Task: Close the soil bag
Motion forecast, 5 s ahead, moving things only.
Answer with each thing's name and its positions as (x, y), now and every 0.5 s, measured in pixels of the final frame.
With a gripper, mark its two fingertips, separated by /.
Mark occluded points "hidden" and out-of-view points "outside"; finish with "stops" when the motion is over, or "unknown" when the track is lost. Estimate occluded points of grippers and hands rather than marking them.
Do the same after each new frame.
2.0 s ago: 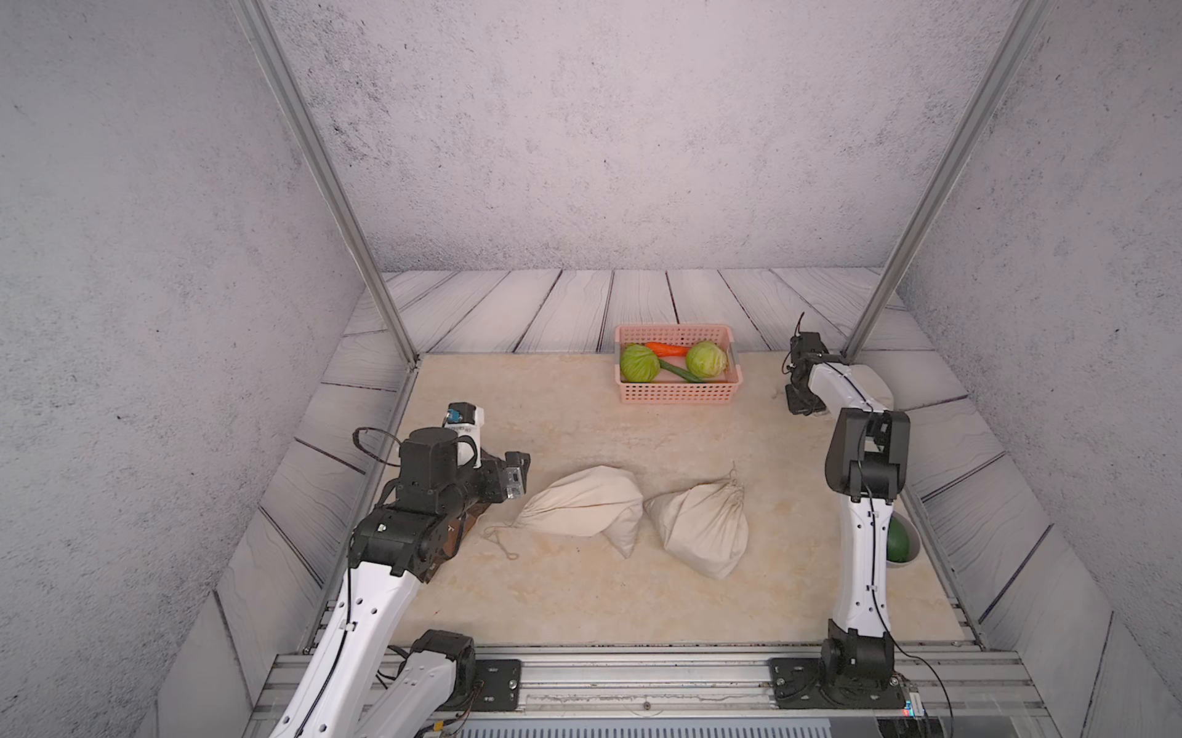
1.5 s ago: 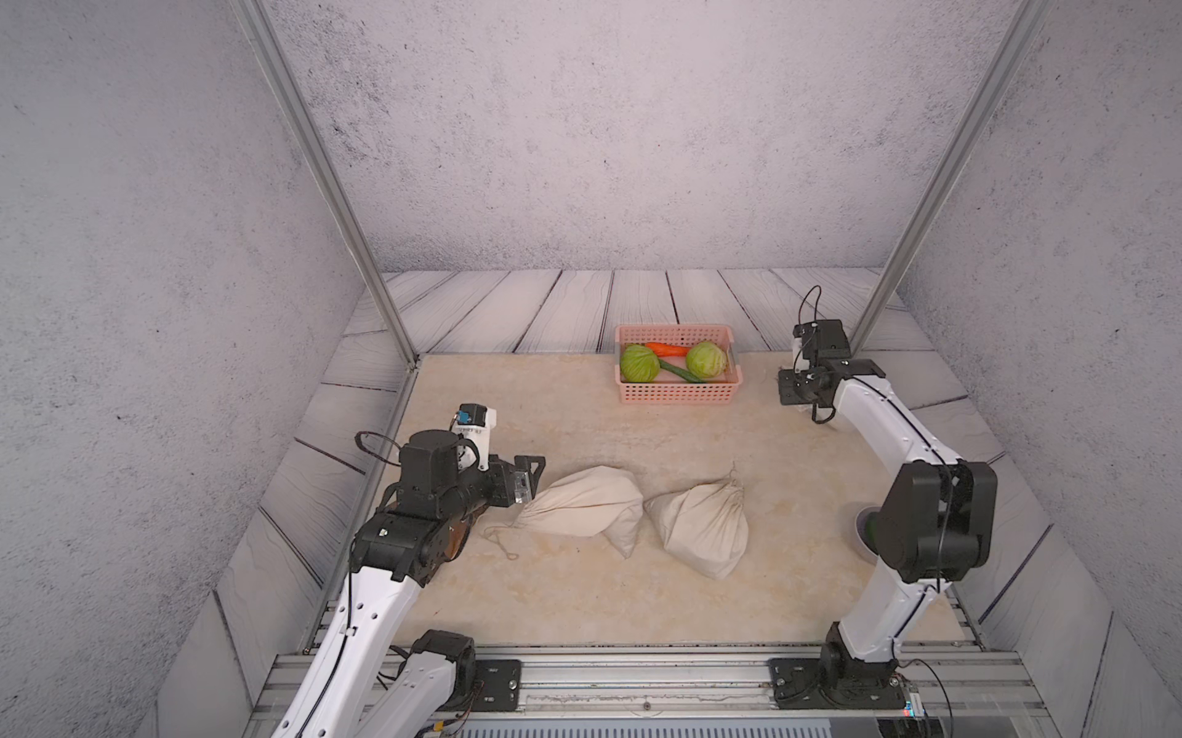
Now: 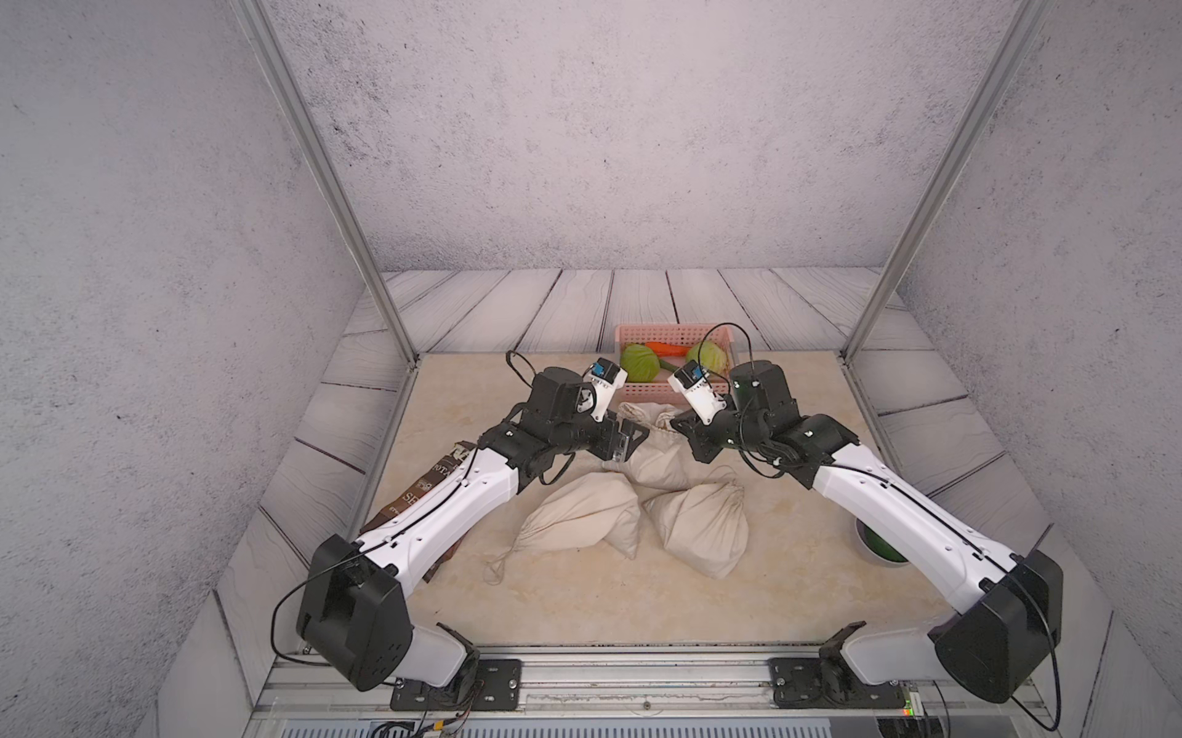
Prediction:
small cream drawstring bag: (654, 448) (652, 448) (646, 448) (648, 450) (647, 451) (645, 446) (639, 434) (615, 443) (615, 444) (621, 440) (632, 432)
brown potato chip bag: (427, 506) (427, 506) (449, 507) stops
robot's left gripper: (616, 417)/(648, 433) (631, 428)/(631, 428) (608, 410)/(609, 410) (608, 397)/(608, 398) (608, 397)/(609, 397) (576, 387)/(577, 387) (571, 378)/(571, 378) (558, 367)/(559, 367) (558, 366)/(559, 366) (533, 382)/(534, 382) (540, 369)/(541, 369)
robot's right gripper: (670, 424)/(670, 424) (672, 422)/(673, 422) (666, 415)/(680, 405) (644, 417)/(667, 388) (605, 408)/(617, 388) (624, 390)/(625, 388) (645, 374)/(648, 372) (620, 406)/(640, 386) (565, 394)/(580, 378) (602, 374)/(603, 373) (640, 359)/(645, 355)

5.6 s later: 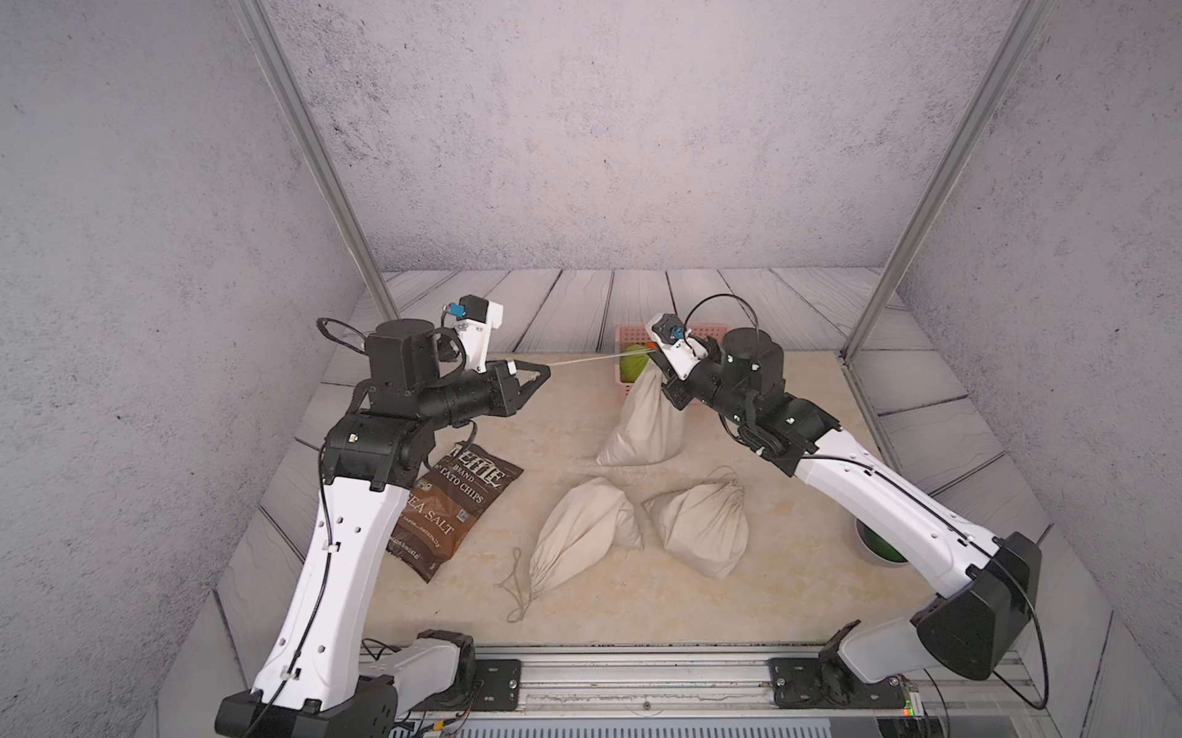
small cream drawstring bag: (645, 423) (651, 436) (658, 450) (659, 456) (658, 445) (661, 422) (660, 458) (653, 468) stops
robot's left gripper: (540, 369)/(541, 369) (554, 410)/(555, 410) (606, 361)/(607, 361) (619, 356)/(620, 356) (593, 367)/(594, 367) (571, 360)/(571, 360) (554, 405)/(555, 405) (552, 482)/(552, 481) (459, 462)/(496, 438) (424, 469)/(472, 454) (464, 466)/(510, 468)
robot's right gripper: (655, 350)/(662, 344) (654, 398)/(659, 394) (664, 389)/(681, 379) (639, 389)/(663, 373) (664, 376)/(668, 373) (679, 353)/(685, 348) (668, 399)/(672, 396) (678, 464)/(687, 461) (773, 423)/(822, 429) (787, 459)/(834, 470) (774, 444)/(820, 449)

